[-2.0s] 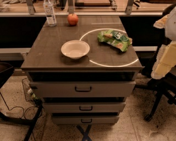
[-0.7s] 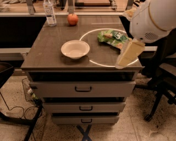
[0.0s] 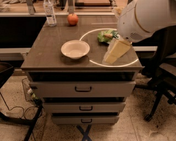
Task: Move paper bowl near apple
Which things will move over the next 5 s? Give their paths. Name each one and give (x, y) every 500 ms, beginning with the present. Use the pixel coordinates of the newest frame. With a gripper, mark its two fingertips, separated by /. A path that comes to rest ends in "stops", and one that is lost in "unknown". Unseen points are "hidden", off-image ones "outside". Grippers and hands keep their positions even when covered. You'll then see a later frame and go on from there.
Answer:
robot gripper: (105, 63)/(113, 10) (86, 62)/(94, 15) (73, 62)/(80, 19) (66, 64)/(73, 24) (66, 66)/(72, 33) (66, 67)/(70, 41) (66, 67)/(69, 47) (66, 67)/(67, 52) stops

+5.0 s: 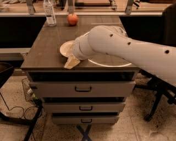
white paper bowl: (74, 50) (74, 50) (74, 50) (74, 50) (74, 49) (75, 48) (75, 46) (74, 45) (74, 44) (80, 30) (82, 22)
robot gripper: (65, 67)/(67, 53) (66, 70)/(71, 39) (66, 70)/(72, 33) (66, 69)/(72, 31) (66, 62)/(69, 34) (65, 55)/(67, 41) (65, 49)/(66, 46) (64, 49)/(65, 46) (64, 48)/(65, 45) (71, 34)/(71, 30) (74, 26)/(74, 23)

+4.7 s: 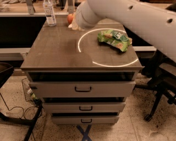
white paper bowl: (82, 24) (82, 22) (83, 20) (81, 19) (81, 17) (83, 15) (85, 12) (88, 8) (91, 4) (93, 2) (95, 5)
robot gripper: (73, 28)/(73, 25) (75, 25)/(75, 22) (76, 22)/(76, 19) (76, 21)/(76, 18) (77, 19)/(77, 16) (78, 17)/(78, 14) (82, 14)/(82, 11) (85, 10)/(85, 7) (86, 7)/(86, 4) (87, 6)/(87, 3) (88, 10)/(88, 6)

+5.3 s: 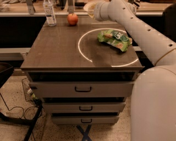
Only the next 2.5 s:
white paper bowl: (95, 8) (93, 14) (93, 18) (94, 20) stops
robot gripper: (89, 14)/(89, 10) (87, 19)/(88, 14) (88, 21)/(88, 18) (88, 23)/(88, 20) stops

